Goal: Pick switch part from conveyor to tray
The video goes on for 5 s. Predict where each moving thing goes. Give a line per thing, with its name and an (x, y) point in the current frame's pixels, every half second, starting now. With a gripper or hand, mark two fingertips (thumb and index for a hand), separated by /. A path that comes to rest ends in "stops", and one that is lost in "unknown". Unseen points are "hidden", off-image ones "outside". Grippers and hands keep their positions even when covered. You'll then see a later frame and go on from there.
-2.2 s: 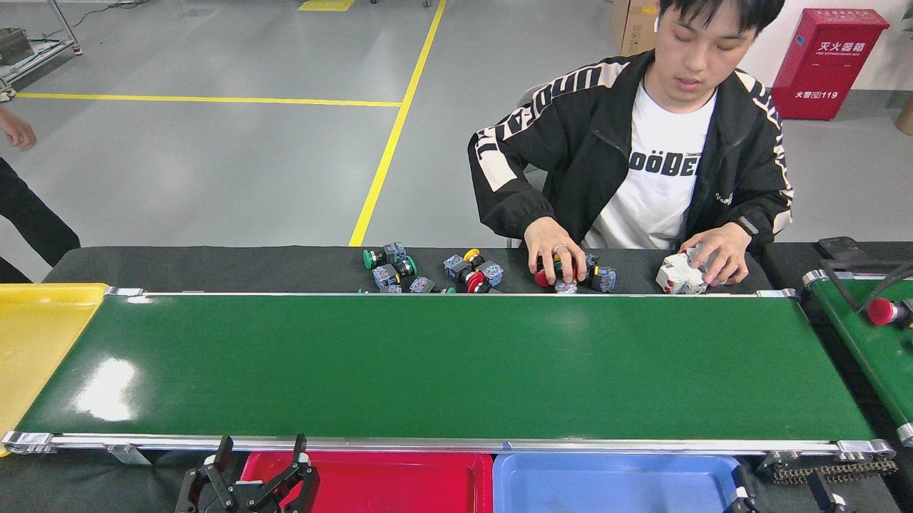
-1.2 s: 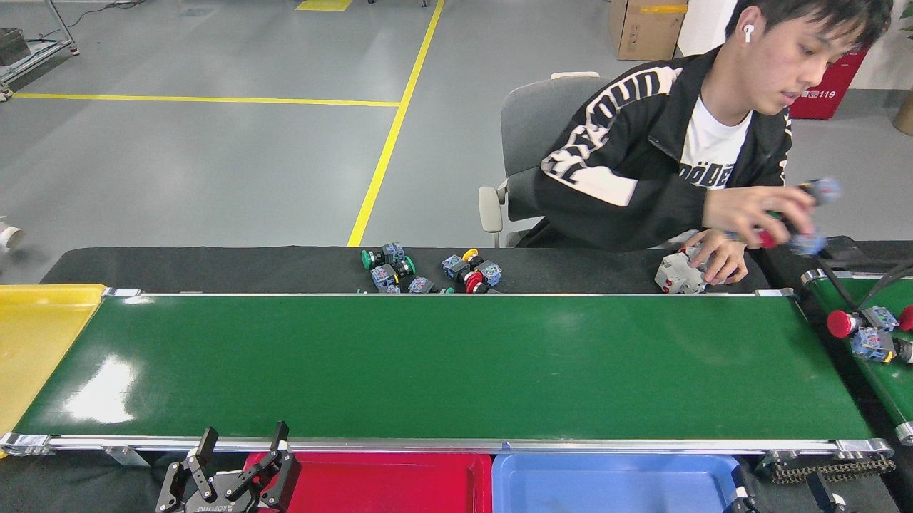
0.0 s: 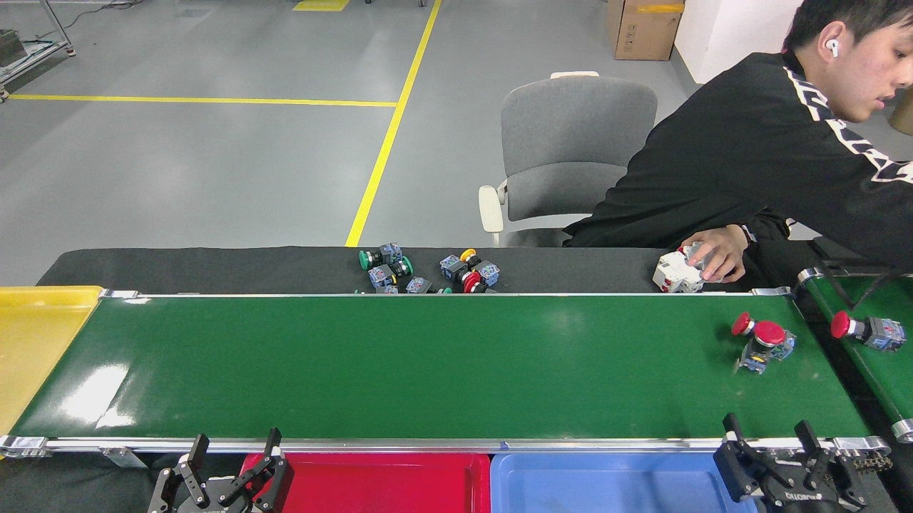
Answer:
red mushroom push button: (762, 346) (732, 356) (696, 363) (579, 394) (459, 480) (441, 487) (428, 483) (429, 483) (432, 482) (426, 484) (421, 483)
red mushroom push button: (765, 335) (734, 336) (707, 328) (689, 318) (662, 321) (628, 319) (595, 317) (566, 317) (540, 317) (504, 316) (469, 317)
red mushroom push button: (867, 331) (827, 362) (793, 373) (760, 372) (732, 374) (695, 373) (659, 372) (627, 370) (600, 371) (538, 402) (407, 509)
yellow push button: hidden (910, 308) (902, 313) (889, 320) (874, 325) (833, 346) (791, 363) (761, 363) (732, 365) (693, 362) (655, 359)
red push button: hidden hidden hidden hidden (904, 301) (895, 315) (887, 331) (870, 338) (805, 346) (766, 342) (729, 340)
green push button: hidden hidden hidden hidden hidden hidden hidden (902, 322) (887, 335) (858, 340) (794, 352)
red mushroom push button: (475, 285) (481, 284) (484, 284) (492, 283) (537, 269) hidden hidden hidden hidden (899, 330) (865, 330)
white circuit breaker: (680, 271) (685, 271) (721, 247) (809, 180) hidden hidden hidden hidden hidden hidden hidden
yellow push button: (481, 266) (485, 266) (489, 266) (494, 265) (527, 252) hidden hidden hidden hidden hidden hidden
red push button: (459, 272) (465, 272) (468, 272) (474, 270) (513, 252) hidden hidden hidden hidden hidden hidden
green push button: (379, 256) (385, 255) (389, 254) (390, 254) (391, 254) (388, 254) (385, 255) (387, 256) (403, 259) (474, 260) (622, 256)
green push button: (391, 272) (397, 271) (399, 271) (400, 270) (401, 269) (398, 270) (395, 271) (396, 270) (403, 273) (401, 285) (438, 273)
green push button: (427, 289) (432, 289) (435, 288) (435, 288) (435, 288) (431, 288) (428, 288) (429, 288) (439, 286) (449, 283) (448, 271)
green push button: (378, 291) (385, 291) (388, 289) (389, 289) (391, 289) (388, 289) (385, 289) (387, 289) (396, 290) (407, 290) (441, 276)
hand on the left: outside outside outside (506, 245)/(459, 263) (549, 259)/(528, 268) outside outside (674, 202)/(646, 217) (458, 260)/(405, 272) (457, 266)/(440, 272) (470, 274)/(436, 280)
hand on the right: (682, 247)/(690, 264) (686, 248)/(695, 265) (706, 230)/(732, 248) (782, 168)/(819, 174) outside outside outside outside outside (550, 244)/(530, 240) (616, 251)/(603, 252)
robot's left gripper: (208, 437)/(275, 433) (214, 432)/(280, 429) (216, 428)/(283, 426) (213, 430)/(280, 427) (220, 433)/(285, 432) (218, 441)/(284, 441) (211, 445)/(278, 443) (213, 444)/(280, 443) (217, 433)/(283, 432) (204, 441)/(271, 439) (245, 409)/(310, 415)
robot's right gripper: (797, 419)/(733, 410) (763, 353)/(729, 344) (726, 337)/(716, 335) (534, 373)/(522, 375) (479, 434)/(423, 463) (623, 367)/(563, 371) (777, 458)/(710, 460) (702, 396)/(639, 397) (609, 365)/(599, 365) (560, 390)/(556, 391) (457, 484)/outside

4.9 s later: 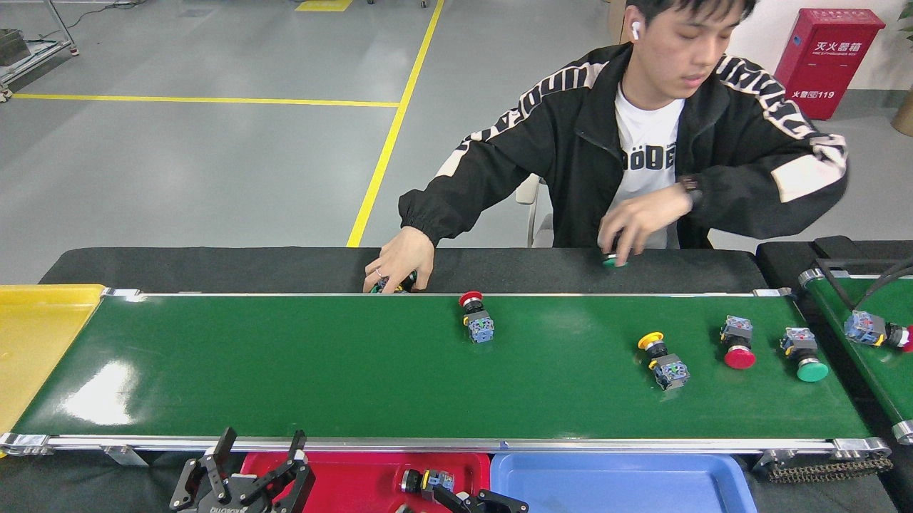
red mushroom push button: (424, 483) (411, 485) (403, 487) (402, 485) (402, 483) (401, 487) (407, 487) (408, 487) (412, 486) (417, 483) (410, 484)
red mushroom push button: (476, 316) (433, 318) (389, 320) (359, 322) (348, 322) (325, 387) (309, 469) (318, 487) (323, 486) (329, 483) (320, 484)
yellow push button: (663, 361) (617, 355) (570, 352) (536, 352) (514, 351) (491, 391) hidden hidden hidden hidden hidden
red push button: (738, 342) (689, 333) (643, 330) (610, 330) (582, 331) (553, 334) (530, 337) (506, 339) (477, 341) (453, 341) (415, 342)
green push button: (803, 353) (753, 345) (707, 337) (673, 339) (644, 339) (617, 343) (594, 347) (569, 349) (539, 351) (514, 352) (475, 352)
red mushroom push button: (880, 332) (794, 322) (724, 308) (688, 308) (660, 308) (634, 312) (613, 316) (588, 318) (561, 320) (537, 321) (498, 321)
white circuit breaker: hidden (898, 316) (860, 309) (828, 308) (782, 315) (746, 319) (725, 329) (701, 332) (673, 334) (648, 336) (613, 327)
yellow push button: hidden hidden (900, 264) (882, 266) (860, 268) (854, 277) (859, 291) (859, 301) (854, 315) (852, 329) (780, 337)
red push button: hidden hidden (903, 286) (885, 290) (860, 291) (840, 293) (846, 310) (845, 320) (812, 333) (774, 352) (730, 348)
red mushroom push button: hidden hidden hidden hidden (903, 322) (892, 330) (891, 346) (887, 360) (857, 381) (821, 404) (773, 398)
white circuit breaker: hidden hidden hidden hidden hidden hidden hidden (906, 304) (895, 308) (885, 316) (854, 312)
green push button: (622, 256) hidden hidden hidden hidden hidden hidden hidden hidden hidden (906, 292)
green push button: (388, 285) (656, 221) hidden hidden hidden hidden hidden hidden hidden hidden hidden
green push button: (405, 282) (639, 222) hidden hidden hidden hidden hidden hidden hidden hidden hidden
green push button: (394, 289) (649, 219) hidden hidden hidden hidden hidden hidden hidden hidden hidden
hand on the left: (421, 288)/(385, 292) (688, 214)/(658, 228) outside outside (789, 185)/(773, 209) (798, 217)/(785, 235) (761, 210)/(767, 227) (751, 225)/(750, 235) (751, 231)/(747, 240) (760, 233)/(754, 243) (746, 230)/(743, 238)
hand on the right: (616, 251)/(603, 252) outside outside (862, 200)/(885, 192) (793, 191)/(814, 203) (777, 205)/(797, 219) (761, 210)/(790, 221) (753, 221)/(771, 231) (752, 224)/(768, 234) (758, 226)/(777, 238) (744, 223)/(763, 233)
robot's left gripper: (237, 431)/(301, 434) (308, 376)/(367, 393) (336, 340)/(390, 355) (343, 327)/(396, 341) (353, 324)/(358, 324) (328, 382)/(335, 384) (287, 466)/(344, 494) (180, 456)/(250, 452) (170, 452)/(240, 443) (278, 392)/(340, 405) (373, 360)/(426, 384)
robot's right gripper: (459, 483)/outside (618, 377)/(563, 388) (707, 418)/(648, 418) (569, 348)/(514, 354) (518, 359)/(517, 360) (501, 396)/(499, 397) (461, 487)/outside (664, 389)/(605, 391) (699, 418)/(636, 416) (677, 349)/(635, 344) (615, 333)/(609, 333)

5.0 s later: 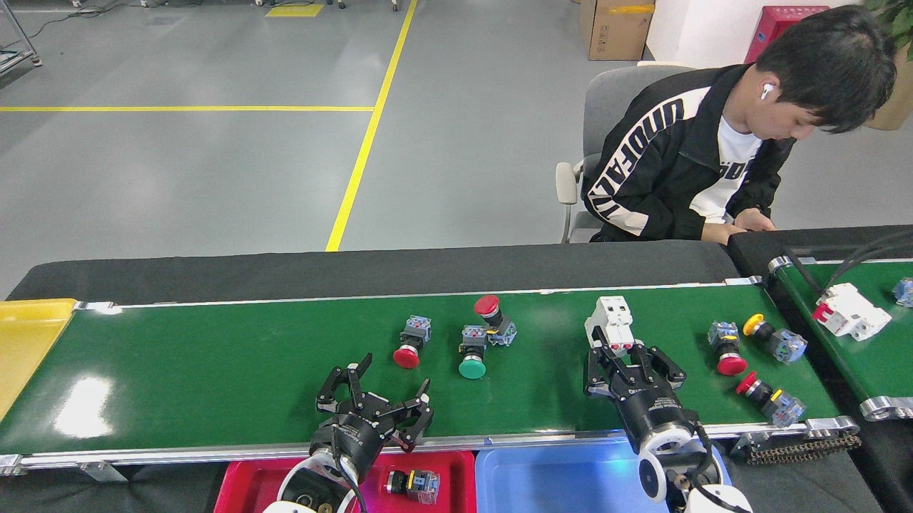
red mushroom push button: (320, 484) (314, 486) (314, 487) (322, 487) (340, 479) stops
red push button: (412, 342) (374, 342) (336, 342) (282, 453) (281, 493) stops
green push button: (472, 352) (434, 352) (402, 355) (376, 357) (356, 356) (325, 357) (291, 359) (265, 348) (254, 353) (280, 457) (307, 502)
red mushroom push button: (495, 321) (457, 321) (425, 323) (401, 325) (381, 325) (351, 325) (317, 327) (296, 323) (288, 306) (261, 306) (238, 305)
white circuit breaker: (611, 326) (589, 444) (563, 501) (564, 500) (572, 504) stops
yellow push button: (775, 338) (733, 336) (701, 339) (682, 345) (665, 352) (633, 353) (598, 352) (566, 352) (533, 354) (505, 355) (477, 355)
red push button: (728, 348) (687, 344) (656, 346) (634, 352) (615, 356) (583, 358) (548, 358) (516, 358) (483, 358) (453, 359) (428, 360)
red mushroom push button: (770, 398) (727, 394) (694, 395) (669, 404) (647, 411) (603, 410) (534, 399) (399, 475) stops
white circuit breaker: (852, 312) (825, 309) (789, 320) (776, 334) (762, 348) (732, 349) (698, 348) (667, 348) (633, 348) (606, 349) (581, 352)
green push button: (906, 292) (882, 287) (857, 289) (853, 302) (857, 322) (806, 343) (745, 376) (708, 382) (673, 382) (647, 385) (624, 386)
green push button: hidden hidden hidden (908, 287) (905, 297) (889, 299) (861, 298) (840, 304) (810, 318) (776, 309) (750, 306)
green push button: hidden hidden hidden hidden hidden hidden (907, 319) (891, 322) (858, 321) (819, 329) (769, 338)
green push button: hidden hidden hidden hidden hidden hidden hidden hidden (898, 369) (881, 377) (855, 411)
hand on the left: (745, 229)/(742, 238) (726, 225)/(723, 235) (725, 225)/(722, 235) (737, 228)/(732, 238) (754, 233)/(748, 243) (756, 234)/(750, 243) (749, 232)/(743, 241) (748, 231)/(742, 241) (744, 231)/(740, 240) (753, 232)/(747, 241) (758, 233)/(752, 243)
robot's left gripper: (375, 359)/(427, 383) (356, 326)/(388, 336) (342, 334)/(347, 335) (263, 469)/(310, 490) (227, 480)/(291, 495) (159, 471)/(229, 468) (232, 383)/(293, 389) (259, 338)/(304, 342) (256, 339)/(262, 339) (291, 456)/(310, 466) (272, 462)/(331, 494)
robot's right gripper: (613, 333)/(607, 333) (611, 439)/(577, 480) (662, 405)/(617, 424) (764, 431)/(706, 429) (689, 405)/(633, 409) (616, 404)/(613, 405) (559, 382)/(549, 388) (486, 421)/(439, 459) (687, 395)/(627, 396) (686, 389)/(633, 387) (631, 383)/(626, 383)

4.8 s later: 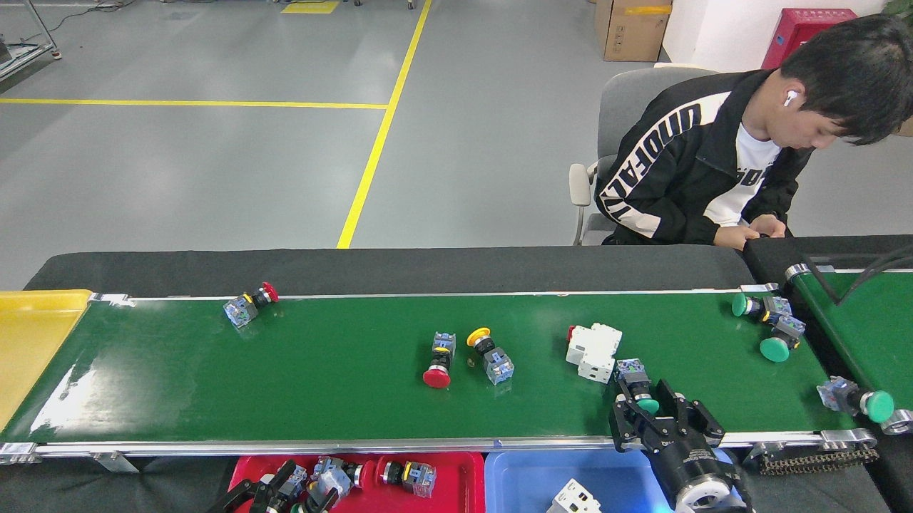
red mushroom push button: (251, 304) (221, 306) (195, 305) (159, 310) (124, 314) (104, 309) (88, 305) (71, 309) stops
yellow push button: (491, 355) (459, 356) (428, 357) (390, 359) (362, 357) (356, 347) (330, 348) (300, 347) (271, 346) (241, 346) (213, 344)
red push button: (441, 359) (409, 360) (377, 361) (340, 364) (305, 361) (288, 360) (296, 428) (306, 498) (317, 494) stops
white circuit breaker: (593, 352) (563, 352) (532, 353) (496, 353) (460, 353) (433, 352) (409, 352) (380, 353) (350, 352) (320, 352) (288, 353)
green push button: (638, 386) (605, 386) (436, 488) hidden hidden (386, 510) stops
green push button: (762, 306) (733, 306) (706, 308) (671, 307) (635, 305) (610, 305) (588, 302) (560, 298) (532, 299) (505, 298) (473, 298)
green push button: (782, 338) (752, 338) (723, 340) (687, 338) (650, 335) (623, 333) (608, 328) (606, 328) (581, 336) (443, 444) (454, 437)
green push button: (856, 399) (855, 427) (857, 432) (849, 426) (841, 420) (845, 422) (857, 430) (861, 432) (866, 436) (863, 435) (856, 432)
hand on the left: (760, 234)/(753, 244) (755, 231)/(749, 242) (757, 233)/(751, 243) (752, 233)/(746, 241) (744, 228)/(738, 238) (749, 230)/(743, 240) (758, 232)/(752, 244) (759, 233)/(754, 245) (760, 238)/(752, 250) (749, 205)/(749, 232) (803, 228)/(802, 253)
hand on the right: (759, 225)/(773, 237) (756, 224)/(772, 235) (758, 226)/(774, 236) (751, 223)/(766, 234) (741, 220)/(756, 231) (747, 223)/(762, 233) (758, 225)/(773, 237) (760, 227)/(778, 238) (761, 230)/(774, 241) (773, 217)/(751, 238) (756, 228)/(733, 238)
robot's left gripper: (284, 467)/(339, 505) (176, 467)/(243, 471) (172, 456)/(239, 453) (266, 387)/(327, 401) (290, 351)/(342, 361) (295, 340)/(299, 340) (287, 453)/(329, 474) (237, 455)/(300, 474) (177, 441)/(245, 438) (206, 348)/(266, 346) (221, 334)/(226, 334)
robot's right gripper: (645, 384)/(636, 384) (604, 382)/(599, 384) (455, 466)/(408, 512) (643, 378)/(588, 383) (726, 407)/(666, 407) (641, 359)/(586, 355) (599, 333)/(593, 332) (590, 332)/(585, 332) (558, 345)/(552, 346) (449, 460)/outside (441, 459)/(395, 512)

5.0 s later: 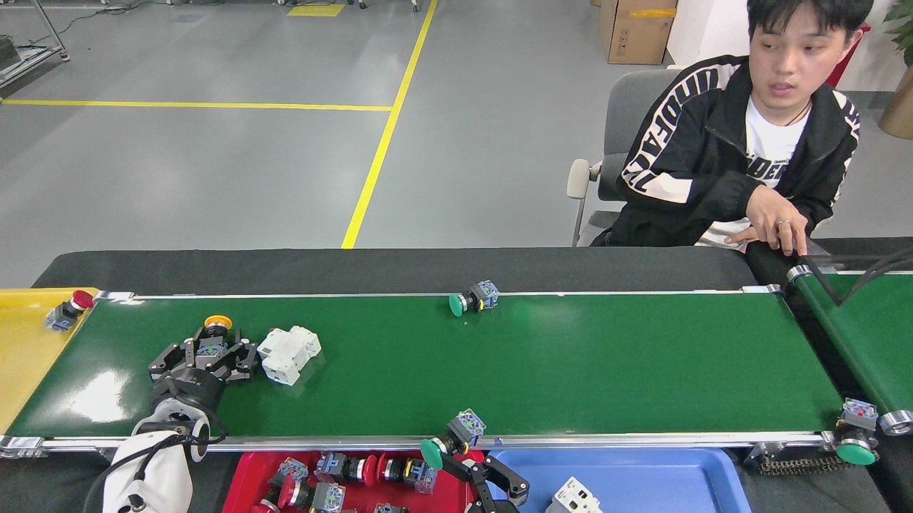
red push button: (284, 483) (285, 483) (286, 483) (283, 483) (278, 483) (270, 486) (265, 489) stops
red mushroom push button: (68, 311) (70, 310) (73, 307) (74, 306) (74, 306) (69, 311) (59, 315) (57, 316) (49, 320) stops
yellow push button: (213, 343) (223, 381) (298, 446) (349, 494) (358, 499) (355, 499) (351, 501) stops
red push button: (312, 494) (314, 494) (316, 496) (314, 501) (307, 506) (302, 507) (298, 508) stops
white circuit breaker: (288, 353) (262, 352) (235, 353) (207, 352) (176, 352) (145, 352) (142, 335) (198, 369) (449, 456) (560, 493) (560, 496)
green push button: (474, 298) (447, 299) (420, 299) (394, 300) (364, 298) (332, 300) (298, 303) (269, 304) (236, 307) (203, 311) (177, 311)
green push button: (454, 437) (453, 436) (453, 436) (355, 457) (317, 464) (311, 466) (306, 469) (305, 470) stops
green push button: (856, 432) (860, 434) (865, 437) (868, 439) (866, 436) (859, 433) (852, 428) (851, 427) (846, 423) stops
hand on the left: (803, 228)/(802, 254) (803, 222)/(805, 240) (672, 259)/(663, 295) (484, 283)/(464, 328) (551, 241)/(542, 260) (530, 238)/(523, 251) (493, 236)/(487, 251) (483, 235)/(477, 251) (478, 235)/(472, 251) (475, 236)/(469, 251) (625, 254)/(631, 265)
robot's left gripper: (221, 334)/(226, 334) (221, 360)/(227, 361) (309, 435)/(349, 464) (259, 425)/(318, 452) (165, 399)/(228, 396) (113, 353)/(174, 346) (138, 339)/(140, 339) (184, 378)/(188, 378) (439, 466)/(444, 473) (573, 482)/outside (363, 396)/(418, 434)
robot's right gripper: (442, 459)/(395, 512) (441, 459)/(394, 512) (442, 458)/(395, 511) (443, 457)/(396, 509) (630, 338)/(573, 345) (835, 404)/(766, 391) (839, 412)/(772, 400) (869, 418)/(800, 402) (875, 422)/(805, 406) (867, 422)/(798, 407) (866, 422)/(798, 407)

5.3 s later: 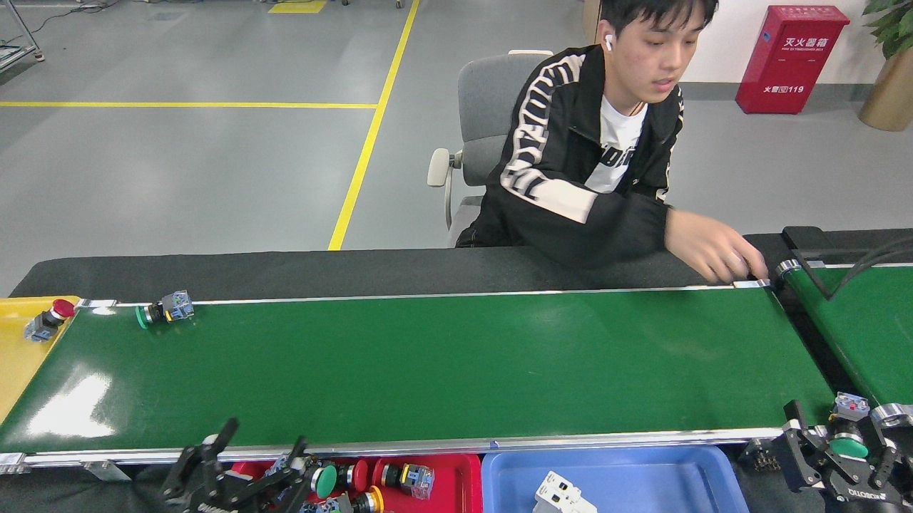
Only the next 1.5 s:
red mushroom push button: (50, 319) (60, 314) (67, 310) (70, 308)
green push button: (164, 309) (147, 305) (125, 302) (111, 301)
green push button: (849, 425) (753, 355) (474, 239) (251, 221)
hand on the left: (749, 268)/(765, 276) (755, 339)/(775, 351) (476, 231)/(480, 239) (257, 208)/(244, 234)
robot's left gripper: (225, 433)/(289, 448) (238, 466)/(304, 470) (257, 458)/(321, 462) (260, 441)/(324, 445)

